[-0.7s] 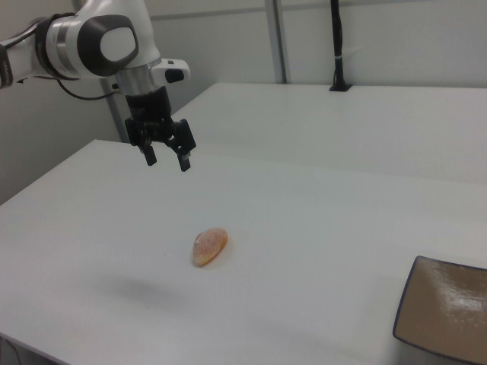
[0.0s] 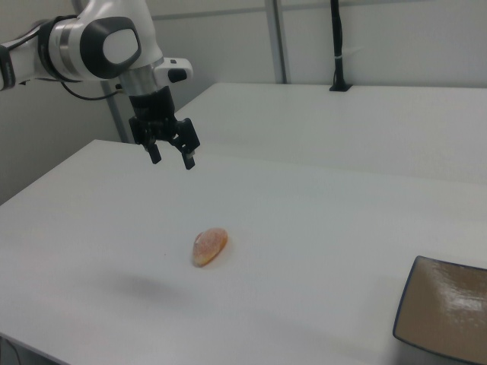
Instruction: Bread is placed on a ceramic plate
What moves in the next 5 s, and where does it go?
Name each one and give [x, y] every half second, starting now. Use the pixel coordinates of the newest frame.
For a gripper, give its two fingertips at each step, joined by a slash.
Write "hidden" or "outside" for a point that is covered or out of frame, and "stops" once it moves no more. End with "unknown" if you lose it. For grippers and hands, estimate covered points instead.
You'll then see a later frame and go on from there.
oval bread roll: [209, 246] [209, 246] [209, 246] [209, 246] [209, 246] [208, 246] [217, 238] [247, 229] [306, 239] [364, 249] [403, 262]
gripper: [190, 168]/[160, 163] [218, 180]/[188, 174] [227, 208]/[198, 203] [224, 229]/[196, 225] [217, 237]/[190, 232] [218, 243]/[198, 241] [218, 238]/[206, 236] [251, 220]/[239, 218] [322, 217]/[308, 214] [378, 237]/[362, 230] [416, 265]/[401, 253]

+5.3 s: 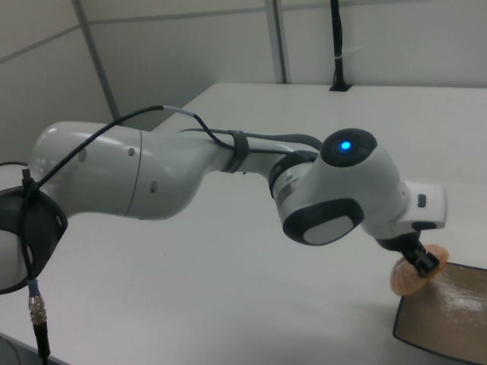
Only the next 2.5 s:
oval bread roll: [419, 270] [424, 278] [444, 299] [459, 315] [464, 321] [462, 320]
gripper: [426, 272]/[412, 260] [437, 284]/[416, 264] [442, 288]/[408, 257] [436, 269]/[401, 239] [370, 230]/[333, 209] [291, 191]/[254, 179]

